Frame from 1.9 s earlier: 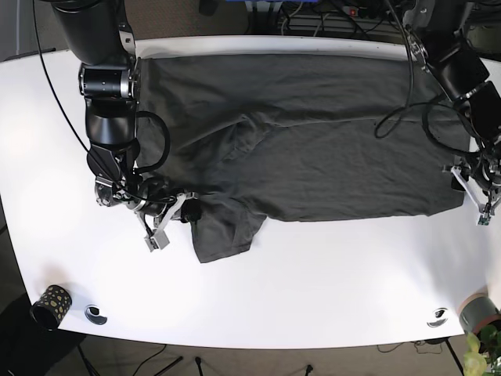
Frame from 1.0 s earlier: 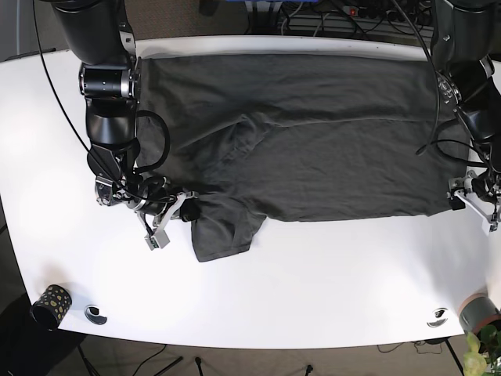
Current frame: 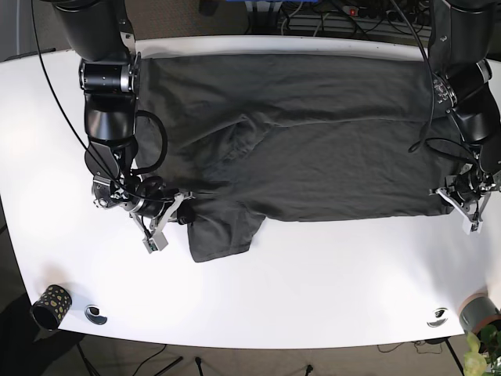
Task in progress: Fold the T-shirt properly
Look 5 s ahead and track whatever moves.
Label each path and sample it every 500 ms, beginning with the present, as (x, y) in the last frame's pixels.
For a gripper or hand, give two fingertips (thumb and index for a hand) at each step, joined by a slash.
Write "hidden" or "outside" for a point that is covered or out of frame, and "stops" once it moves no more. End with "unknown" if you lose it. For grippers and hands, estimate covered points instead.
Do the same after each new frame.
dark grey T-shirt: (290, 142) (284, 144) (282, 141) (281, 126) (277, 120) (274, 116) (275, 116) (276, 115) (277, 113) (277, 111) (277, 116)
robot's left gripper: (446, 202)/(445, 202) (447, 212)/(446, 212) (460, 207)/(459, 207) (453, 161)/(452, 161) (460, 139)/(439, 131) (454, 166)/(431, 156) (438, 146)/(416, 134) (438, 138)/(417, 127) (438, 138)/(417, 127) (438, 142)/(417, 131) (441, 142)/(419, 130)
robot's right gripper: (189, 220)/(189, 220) (173, 232)/(172, 232) (145, 215)/(144, 215) (143, 172)/(142, 173) (155, 120)/(140, 125) (152, 155)/(126, 163) (158, 155)/(142, 159) (137, 151)/(136, 151) (133, 117)/(132, 117) (142, 113)/(113, 120) (187, 107)/(163, 117)

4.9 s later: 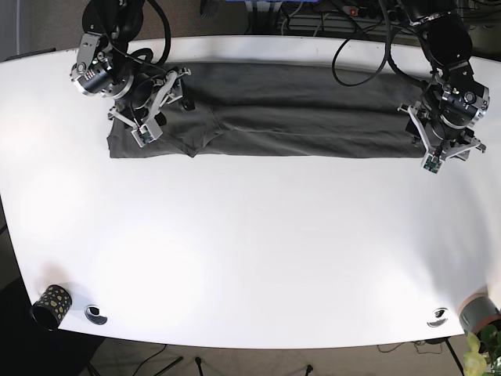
dark grey T-shirt: (277, 111) (275, 138) (273, 151) (271, 155) (270, 156) (271, 157) (263, 154) (236, 159) stops
robot's left gripper: (441, 154)/(419, 142) (431, 132)/(410, 121) (426, 161)/(404, 152) (455, 159)/(427, 161) (449, 155)/(424, 159) (423, 157)/(419, 157) (411, 175)/(408, 174) (312, 181)/(309, 179) (286, 179)/(277, 174) (261, 194)/(238, 174) (352, 189)/(328, 174)
robot's right gripper: (187, 109)/(162, 120) (183, 128)/(162, 134) (154, 161)/(133, 166) (156, 158)/(136, 163) (156, 158)/(136, 163) (162, 160)/(141, 164) (163, 160)/(142, 164) (163, 160)/(143, 164) (163, 160)/(143, 164) (168, 161)/(148, 165) (148, 182)/(125, 186)

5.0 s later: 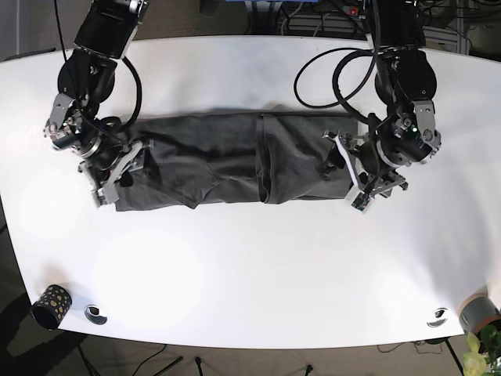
dark grey T-shirt: (233, 159) (233, 159) (233, 160) (233, 161) (203, 171) (207, 174) (221, 174) (223, 173) (223, 173) (218, 172) (219, 172)
robot's left gripper: (352, 189)/(328, 174) (343, 164)/(339, 161) (339, 158)/(335, 156) (335, 158)/(332, 156) (297, 161)/(294, 160) (254, 151)/(252, 149) (254, 150)/(251, 148) (255, 152)/(252, 150) (300, 158)/(297, 156) (362, 159)/(359, 157) (369, 162)/(366, 160)
robot's right gripper: (148, 182)/(125, 186) (108, 186)/(93, 180) (147, 176)/(132, 171) (148, 174)/(146, 174) (114, 188)/(110, 189) (176, 189)/(173, 190) (217, 194)/(215, 196) (249, 177)/(220, 198) (218, 178)/(192, 194) (259, 147)/(238, 161) (252, 161)/(230, 177)

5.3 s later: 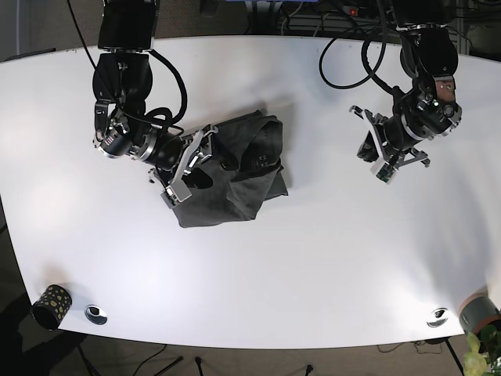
dark grey T-shirt: (220, 172) (223, 172) (224, 171) (225, 170) (230, 171) (242, 181) (268, 181) (293, 180) (309, 181) stops
robot's left gripper: (365, 160)/(362, 158) (360, 157)/(357, 154) (342, 174)/(340, 171) (261, 181)/(259, 177) (259, 159)/(257, 156) (301, 199)/(299, 197) (328, 226)/(325, 223) (337, 214)/(327, 204) (344, 215)/(326, 203) (358, 188)/(339, 179) (353, 175)/(335, 167)
robot's right gripper: (230, 170)/(207, 184) (296, 188)/(276, 202) (243, 231)/(220, 245) (184, 228)/(175, 232) (195, 214)/(188, 216) (179, 213)/(172, 215) (180, 215)/(174, 218) (231, 169)/(225, 173) (257, 157)/(251, 163) (288, 172)/(282, 177) (264, 170)/(258, 174)

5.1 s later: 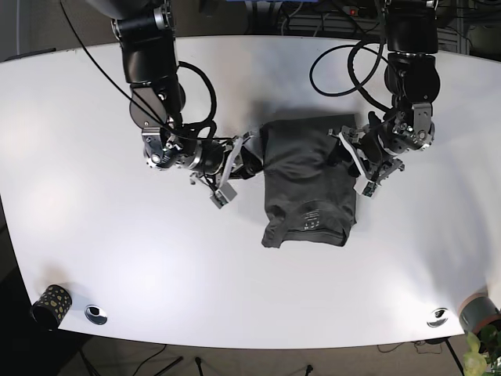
dark grey T-shirt: (309, 181) (312, 179) (312, 179) (352, 185) (449, 175) (489, 147) (495, 141) stops
robot's left gripper: (353, 175)/(335, 166) (356, 211)/(329, 203) (324, 209)/(287, 200) (364, 191)/(330, 183) (470, 172)/(441, 166) outside/(497, 145) outside/(493, 206) (436, 223)/(403, 214) (394, 152)/(359, 144) (385, 66)/(349, 62) (384, 21)/(351, 18)
robot's right gripper: (255, 171)/(249, 175) (226, 181)/(220, 185) (223, 177)/(218, 181) (227, 181)/(221, 185) (222, 188)/(216, 191) (223, 188)/(217, 192) (210, 190)/(203, 194) (163, 210)/(155, 212) (140, 157)/(133, 158) (149, 84)/(142, 86) (150, 21)/(143, 23)

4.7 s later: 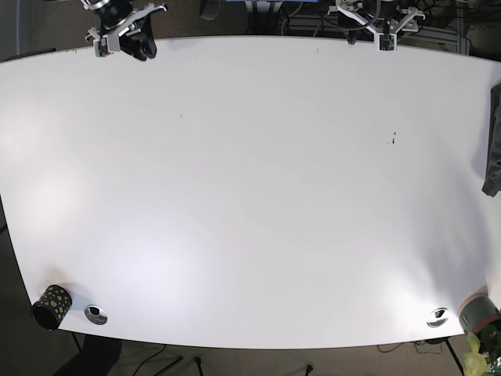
black T-shirt with purple print: hidden hidden hidden (235, 318) (246, 228) (252, 174) stops
hand on the right: outside outside outside outside outside outside outside (445, 240)/(459, 236) (489, 154)/(499, 153) outside outside
robot's left gripper: (390, 39)/(355, 37) (380, 6)/(347, 3) outside outside outside (382, 1)/outside (388, 60)/(352, 54) (402, 93)/(359, 88) (413, 108)/(370, 104) (424, 110)/(382, 108) (463, 102)/(422, 105)
robot's right gripper: (149, 55)/(142, 57) (151, 5)/(144, 7) outside outside outside outside (140, 42)/(133, 43) (183, 69)/(163, 77) (186, 106)/(166, 116) (247, 137)/(232, 157) (298, 130)/(290, 151)

